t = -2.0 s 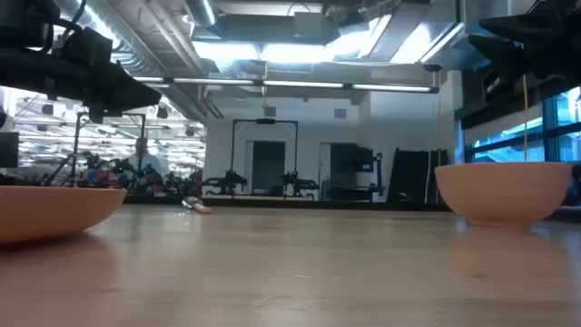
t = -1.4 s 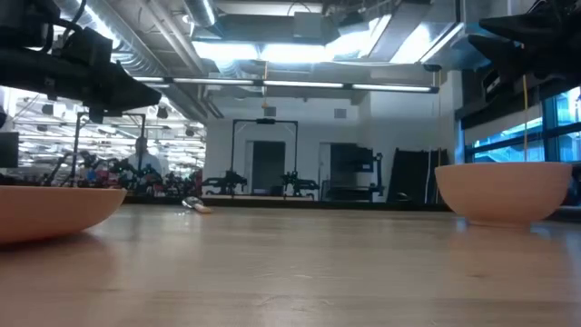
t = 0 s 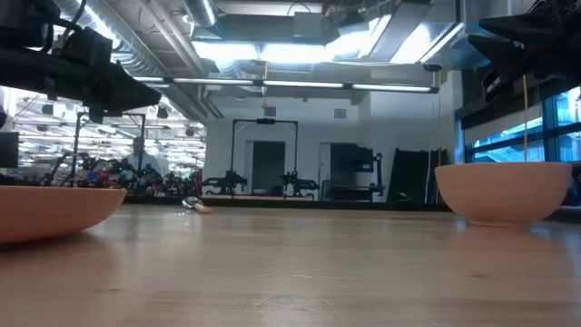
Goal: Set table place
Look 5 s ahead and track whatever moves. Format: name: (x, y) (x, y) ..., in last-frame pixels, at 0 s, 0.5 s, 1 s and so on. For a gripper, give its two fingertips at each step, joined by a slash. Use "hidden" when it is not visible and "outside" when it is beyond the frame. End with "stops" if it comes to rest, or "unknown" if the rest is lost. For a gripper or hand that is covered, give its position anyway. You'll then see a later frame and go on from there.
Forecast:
robot's left gripper: (161, 102)/(162, 99) (161, 102)/(162, 99) (162, 101)/(163, 96) (151, 8)/outside outside outside outside (130, 32)/(130, 24) (114, 82)/(111, 74) (78, 137)/(68, 131) (88, 167)/(78, 164)
robot's right gripper: (481, 22)/(470, 35) (476, 26)/(466, 39) (471, 20)/(463, 35) outside outside outside outside outside outside outside outside

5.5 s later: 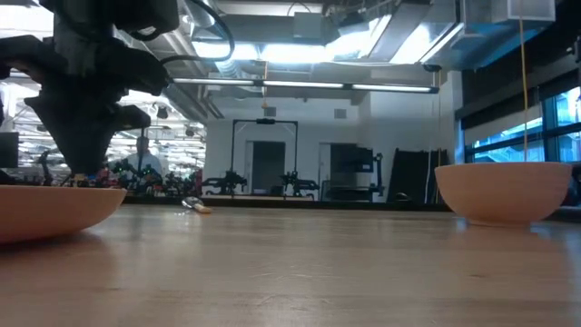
orange plate: (45, 213) (45, 213) (45, 213) (45, 213) (45, 213) (53, 213) (61, 212) (107, 185) (224, 109) (266, 168) (296, 163)
robot's left gripper: (90, 175)/(80, 173) (100, 172)/(90, 169) (105, 178)/(92, 174) (98, 185)/(84, 182) (87, 198)/(72, 196) (84, 200)/(73, 199) (78, 206)/(74, 205) (133, 158)/(133, 157) (201, 112)/(201, 112) (205, 159)/(206, 159) (218, 161)/(218, 160)

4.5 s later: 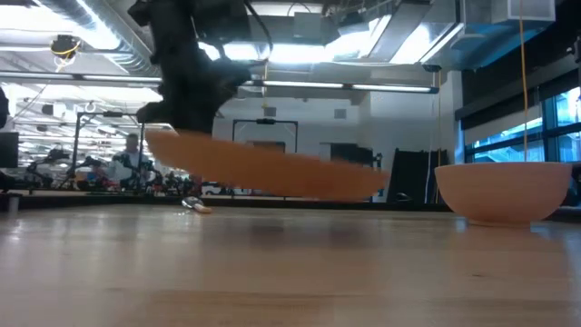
orange plate: (266, 168) (296, 163) (293, 183) (290, 205) (275, 211) (266, 212) (253, 211) (257, 211) stops
robot's left gripper: (205, 159)/(206, 159) (218, 161)/(218, 160) (210, 176)/(210, 176) (205, 202)/(205, 202) (192, 203)/(196, 203) (186, 202)/(193, 203) (176, 203)/(183, 203) (182, 202)/(189, 202) (180, 200)/(187, 201) (193, 147)/(199, 147) (256, 41)/(262, 38)

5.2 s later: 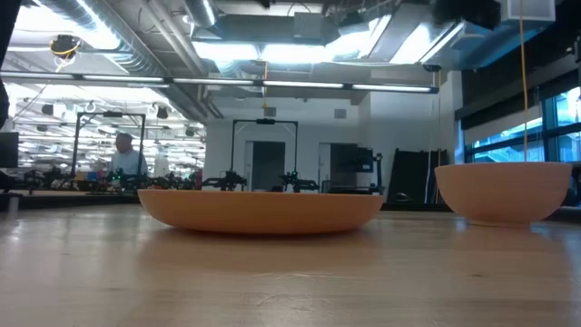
orange bowl: (503, 193) (503, 193) (503, 193) (503, 193) (503, 193) (503, 193) (503, 193) (504, 193) (494, 185) (432, 148) (345, 112)
robot's left gripper: (269, 8)/(274, 4) outside outside outside outside outside outside outside outside outside outside
robot's right gripper: (432, 16)/(434, 26) (462, 75)/(464, 81) (479, 132)/(485, 136) (464, 132)/(470, 138) (461, 133)/(467, 138) (457, 134)/(465, 139) (465, 158)/(473, 161) (470, 179)/(478, 179) (474, 185)/(475, 185) (405, 117)/(405, 118) (334, 56)/(334, 56)

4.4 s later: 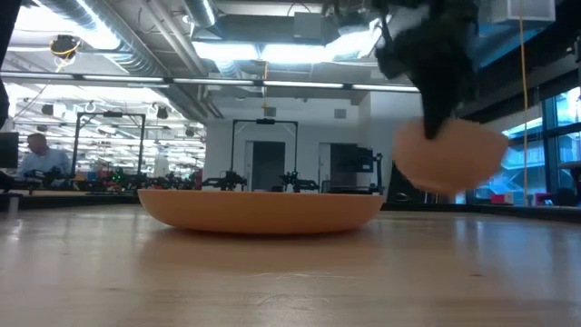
orange bowl: (449, 155) (363, 119) (292, 99) (286, 142) (295, 156) (292, 149) (267, 132) (260, 144) (267, 152) (268, 164) (269, 171)
robot's right gripper: (426, 138)/(427, 138) (344, 60)/(344, 60) (315, 97)/(314, 98) (318, 149)/(317, 149) (331, 157)/(330, 157) (356, 148)/(354, 148) (323, 156)/(321, 156) (300, 124)/(299, 124) (304, 147)/(303, 148) (302, 148)/(301, 148) (305, 159)/(304, 159)

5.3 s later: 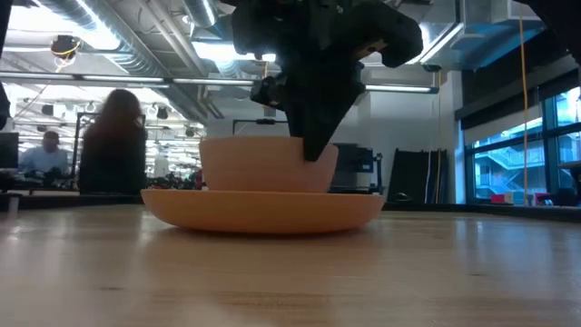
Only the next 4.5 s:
robot's right gripper: (309, 160)/(300, 162) (303, 147)/(292, 150) (341, 49)/(331, 61) outside outside outside outside outside outside/(416, 8) outside

